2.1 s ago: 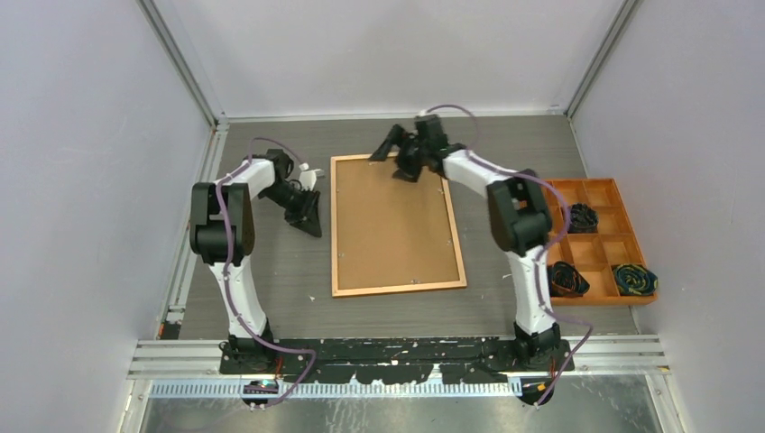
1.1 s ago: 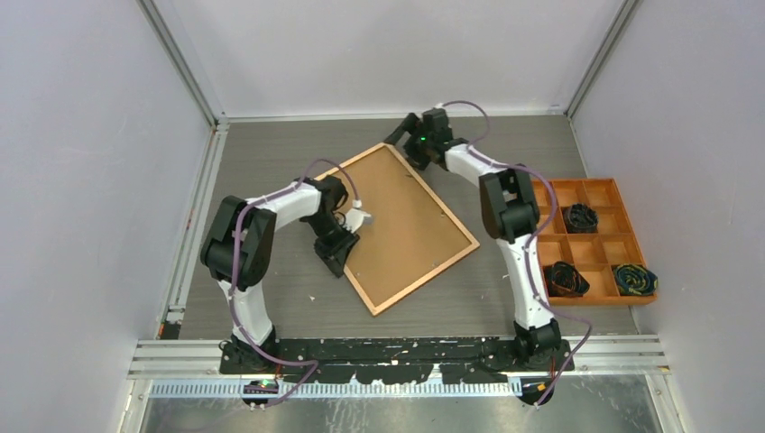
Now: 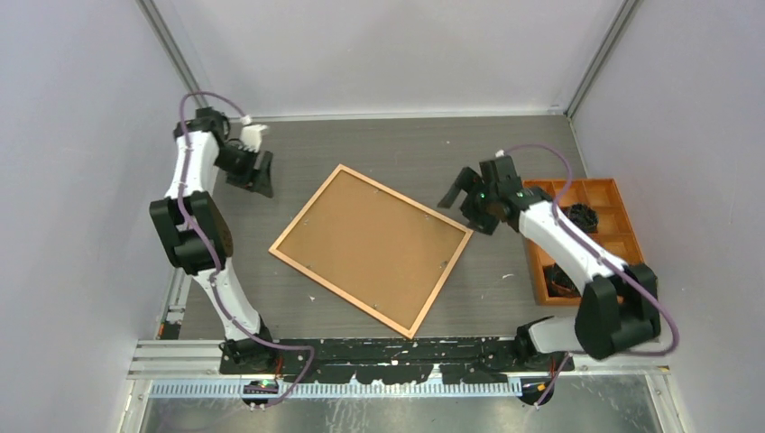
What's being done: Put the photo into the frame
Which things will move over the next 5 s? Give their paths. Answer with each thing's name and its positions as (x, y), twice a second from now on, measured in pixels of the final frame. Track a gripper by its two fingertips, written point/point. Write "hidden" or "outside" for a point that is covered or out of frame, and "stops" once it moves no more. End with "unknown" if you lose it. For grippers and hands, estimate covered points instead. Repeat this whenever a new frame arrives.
wooden picture frame: (373, 245) (373, 245) (374, 238) (397, 225) stops
robot's left gripper: (258, 190)/(274, 195) (264, 232)/(276, 232) (280, 246)/(290, 249) (312, 264)/(319, 268) (306, 234)/(311, 233) (312, 237)/(314, 237) stops
robot's right gripper: (441, 205)/(468, 224) (449, 258)/(473, 281) (434, 223)/(454, 246) (450, 184)/(472, 205) (365, 201)/(385, 210) (328, 227)/(344, 234) (322, 229)/(337, 236) (318, 228)/(331, 234) (314, 231)/(326, 238) (310, 229)/(322, 236) (338, 217)/(359, 229)

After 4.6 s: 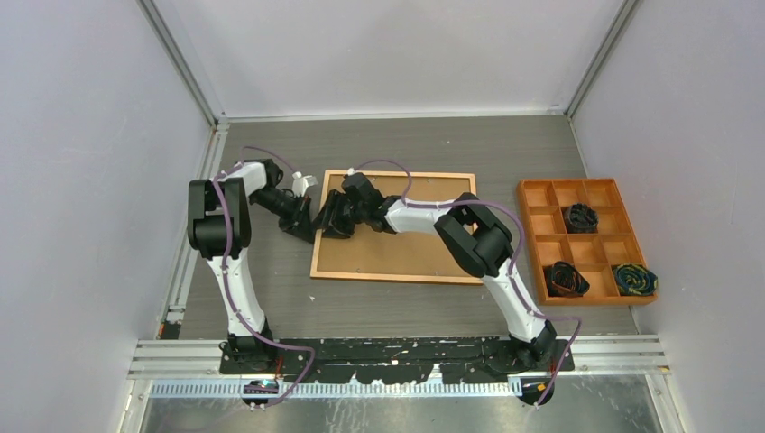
wooden picture frame: (398, 226) (398, 226) (397, 225) (388, 222) (366, 224) (367, 224) (378, 228) (396, 233) stops
robot's left gripper: (314, 241)/(315, 241) (307, 241)/(310, 241) (310, 258)/(313, 259) (321, 284)/(324, 286) (338, 266)/(347, 281) (267, 203)/(277, 206) (290, 232)/(297, 234) (318, 261)/(324, 264) (317, 250)/(322, 251) stops
robot's right gripper: (310, 229)/(322, 236) (376, 191)/(398, 208) (470, 192)/(491, 215) (426, 162)/(448, 180) (413, 153)/(437, 170) (442, 207)/(464, 229) (423, 221)/(443, 244) (446, 195)/(468, 216) (365, 212)/(382, 220) (329, 226)/(346, 232) (328, 231)/(344, 237)

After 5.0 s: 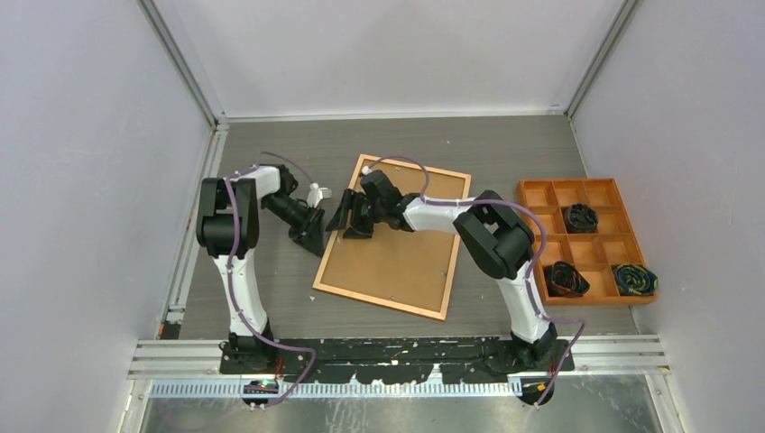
robot's left gripper: (322, 254)/(324, 254) (322, 254)/(324, 254) (322, 254)/(324, 254) (325, 222)/(333, 221) (333, 224)/(337, 222) stops
robot's right gripper: (328, 231)/(343, 237) (322, 233)/(337, 239) (330, 216)/(346, 223) (355, 177)/(371, 187) (347, 184)/(363, 194) (341, 183)/(356, 194) (341, 183)/(354, 194) (343, 181)/(357, 192) (383, 156)/(400, 165) (378, 160)/(396, 167) (379, 166)/(396, 172)

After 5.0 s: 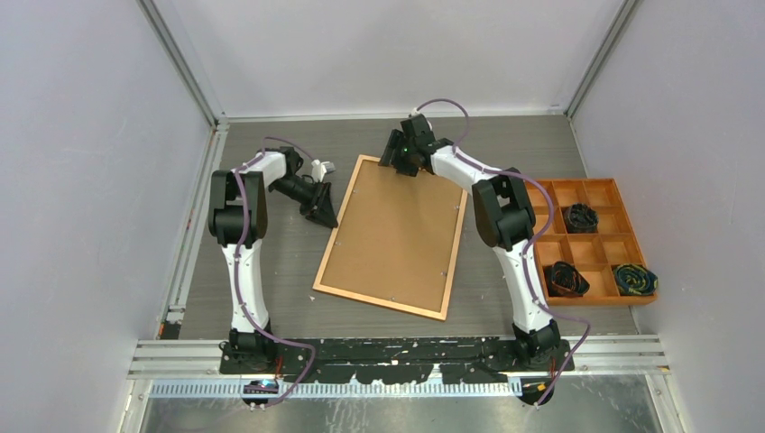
wooden picture frame: (397, 233) (397, 233) (397, 233) (397, 233) (397, 233) (397, 233) (405, 236) (410, 235) (403, 228) (396, 222) (386, 215)
robot's left gripper: (334, 227)/(338, 226) (334, 227)/(338, 226) (334, 227)/(337, 226) (327, 228)/(335, 226) (306, 219)/(319, 221) (296, 238)/(311, 244) (293, 242)/(308, 257) (298, 241)/(303, 277) (316, 224)/(312, 252) (328, 226)/(327, 232) (315, 208)/(314, 216)
robot's right gripper: (380, 165)/(396, 172) (381, 163)/(396, 169) (384, 163)/(400, 168) (374, 176)/(397, 180) (359, 295)/(377, 278) (374, 309)/(384, 294) (380, 303)/(380, 301) (368, 285)/(369, 283) (360, 273)/(362, 271) (357, 263)/(364, 256) (403, 241)/(429, 207)

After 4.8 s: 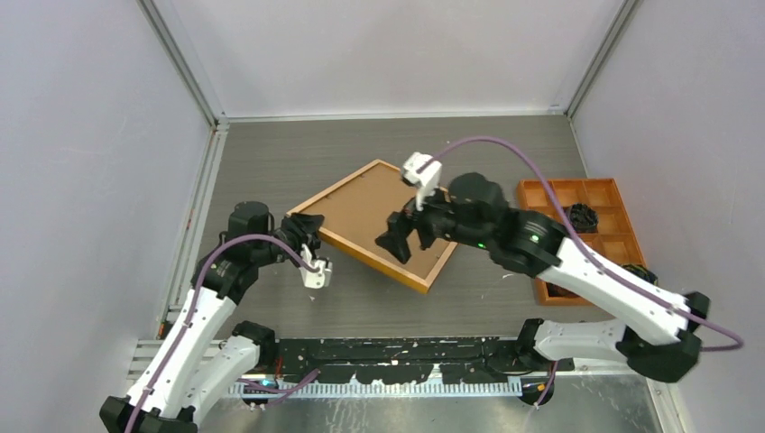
wooden picture frame: (392, 218) (372, 208) (369, 207) (369, 189) (368, 171) (385, 151) (398, 161) (392, 174) (378, 187) (375, 196) (377, 196)
robot's left gripper: (322, 218)/(321, 225) (307, 209)/(306, 217) (305, 208)/(304, 217) (304, 194)/(305, 211) (281, 129)/(309, 172) (237, 113)/(277, 137) (248, 148)/(282, 166) (248, 175)/(281, 189) (248, 197)/(281, 207) (248, 205)/(281, 212) (252, 210)/(284, 211)
robot's right gripper: (377, 239)/(402, 208) (430, 256)/(452, 215) (414, 270)/(425, 227) (412, 228)/(415, 217) (399, 191)/(406, 180) (422, 135)/(432, 132) (454, 157)/(460, 160) (453, 203)/(457, 207) (441, 212)/(445, 219) (436, 222)/(453, 242) (479, 217)/(509, 235)

